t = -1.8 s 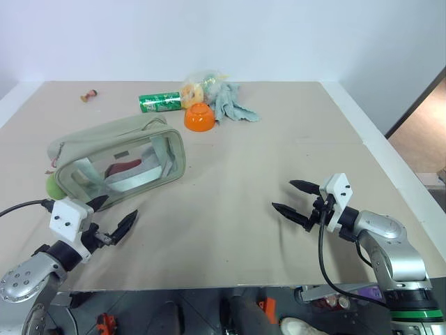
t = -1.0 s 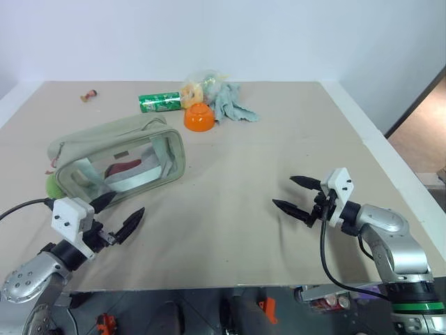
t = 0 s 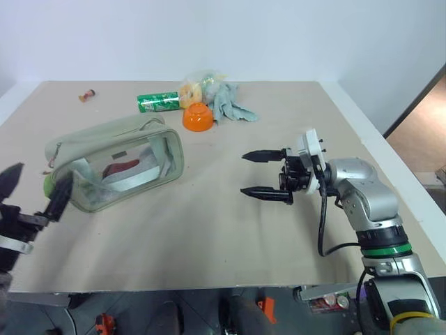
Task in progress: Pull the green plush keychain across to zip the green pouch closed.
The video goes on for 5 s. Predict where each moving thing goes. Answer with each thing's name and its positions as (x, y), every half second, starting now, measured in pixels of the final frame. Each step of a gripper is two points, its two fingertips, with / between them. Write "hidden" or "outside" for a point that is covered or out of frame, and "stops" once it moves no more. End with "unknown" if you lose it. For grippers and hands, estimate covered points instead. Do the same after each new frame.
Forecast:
green pouch with clear window: (116, 162) (116, 162) (118, 162) (137, 153) (171, 158) (208, 175) (214, 176) (212, 176) stops
green plush keychain: (56, 186) (56, 186) (56, 186) (75, 176) (103, 175) (134, 183) (142, 185) (144, 185) (144, 184) (144, 181) (142, 181)
left gripper: (22, 163)/(72, 172) (38, 154)/(79, 165) (61, 158)/(83, 165) (88, 150)/(100, 154) (123, 150)/(129, 155) (156, 161)/(162, 166) (158, 155)/(169, 171) (136, 142)/(158, 171) (109, 140)/(139, 162) (100, 176)/(129, 188) (125, 174)/(149, 191)
right gripper: (242, 157)/(240, 190) (240, 154)/(236, 188) (252, 156)/(245, 188) (254, 153)/(246, 186) (260, 149)/(251, 182) (272, 147)/(261, 180) (278, 149)/(267, 182) (272, 153)/(262, 183) (263, 158)/(256, 175) (261, 162)/(258, 167) (260, 161)/(257, 166)

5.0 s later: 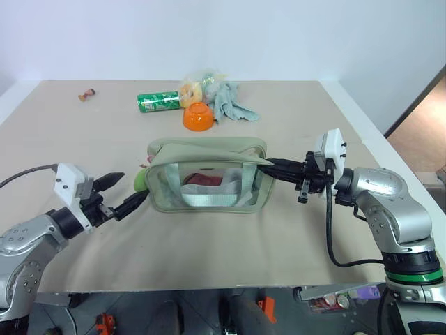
green plush keychain: (142, 181) (138, 172) (134, 134) (166, 123) (201, 127) (215, 126) (207, 138) (211, 152) stops
left gripper: (125, 174)/(149, 191) (135, 170)/(139, 177) (128, 129)/(132, 135) (158, 118)/(162, 124) (193, 120)/(196, 126) (206, 116)/(210, 124) (188, 117)/(199, 138) (144, 92)/(167, 131) (147, 126)/(170, 158) (153, 154)/(172, 175) (165, 162)/(168, 165)

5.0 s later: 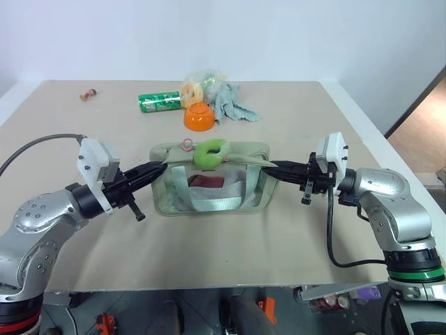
green pouch with clear window: (213, 178) (217, 174) (217, 177) (220, 177) (221, 177) (222, 177) (222, 177) (224, 175) (225, 174) stops
green plush keychain: (211, 154) (207, 145) (208, 147) (211, 148) (211, 146) (213, 134) (220, 122) (225, 116) (227, 110) (229, 105) (234, 108)
left gripper: (165, 162)/(168, 165) (165, 161)/(168, 163) (169, 161)/(171, 163) (172, 160)/(174, 163) (172, 160)/(174, 163) (173, 160)/(175, 163) (174, 160)/(177, 163) (175, 157)/(178, 159) (177, 154)/(180, 157) (180, 151)/(182, 154) (180, 148)/(183, 151)
right gripper: (264, 163)/(261, 168) (262, 128)/(256, 147) (226, 126)/(219, 172) (209, 123)/(201, 165) (204, 136)/(200, 151) (208, 126)/(204, 135) (217, 112)/(212, 122) (225, 103)/(219, 114) (228, 97)/(221, 107) (230, 91)/(223, 100) (236, 93)/(229, 103)

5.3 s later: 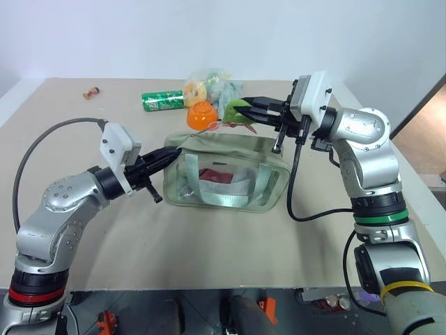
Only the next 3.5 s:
green plush keychain: (238, 112) (238, 112) (263, 114) (303, 112) (321, 123) (308, 144) (294, 165) (284, 181)
left gripper: (179, 147)/(182, 149) (177, 147)/(180, 150) (174, 149)/(177, 152) (174, 147)/(176, 150) (174, 147)/(178, 151) (170, 144)/(179, 153) (166, 142)/(181, 156) (148, 131)/(173, 152)
right gripper: (240, 98)/(233, 107) (240, 99)/(233, 108) (265, 100)/(258, 108) (306, 98)/(298, 105) (328, 106)/(318, 114) (318, 123)/(306, 137) (308, 140)/(293, 160) (314, 148)/(291, 174)

